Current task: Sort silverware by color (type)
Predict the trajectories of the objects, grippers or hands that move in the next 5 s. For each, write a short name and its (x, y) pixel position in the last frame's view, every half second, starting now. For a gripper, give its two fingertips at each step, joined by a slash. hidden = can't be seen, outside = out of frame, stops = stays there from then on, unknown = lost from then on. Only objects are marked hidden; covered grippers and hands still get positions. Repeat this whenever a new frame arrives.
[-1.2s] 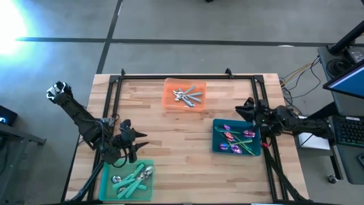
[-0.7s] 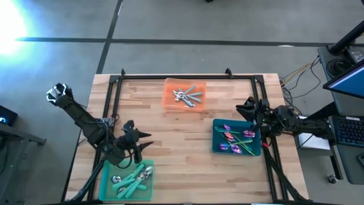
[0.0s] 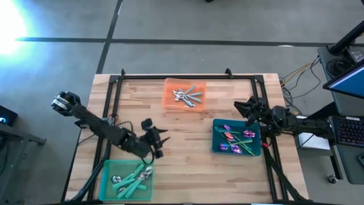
robot's left gripper: (168, 132)/(170, 138) (155, 114)/(157, 118) (145, 106)/(147, 109) (140, 102)/(143, 105) (134, 95)/(137, 97) (131, 91)/(134, 93) stops

